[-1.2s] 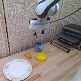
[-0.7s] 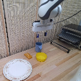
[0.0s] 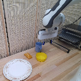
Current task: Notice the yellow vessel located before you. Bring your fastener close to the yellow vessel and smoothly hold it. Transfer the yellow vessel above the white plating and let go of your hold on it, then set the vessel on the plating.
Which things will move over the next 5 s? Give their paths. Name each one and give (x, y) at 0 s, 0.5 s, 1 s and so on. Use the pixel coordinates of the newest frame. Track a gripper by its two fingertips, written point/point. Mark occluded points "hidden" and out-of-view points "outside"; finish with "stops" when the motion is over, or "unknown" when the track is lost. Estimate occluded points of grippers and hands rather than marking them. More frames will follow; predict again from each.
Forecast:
yellow bowl: (42, 57) (42, 57) (42, 57) (42, 57) (42, 57) (42, 54) (40, 49) (36, 44) (29, 46) (24, 53) (20, 59)
gripper: (51, 42)/(45, 44) (50, 48)/(44, 50) (50, 53)/(44, 54) (50, 55)/(45, 56) (48, 56)/(47, 57) (47, 54)/(46, 54) (46, 47)/(46, 47) (41, 42)/(41, 42) (33, 43)/(33, 43) (24, 51)/(24, 51) (22, 59)/(22, 59)

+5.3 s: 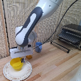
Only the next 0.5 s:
yellow bowl: (17, 63) (17, 66)
gripper: (23, 62)/(22, 62) (23, 66)/(22, 66)

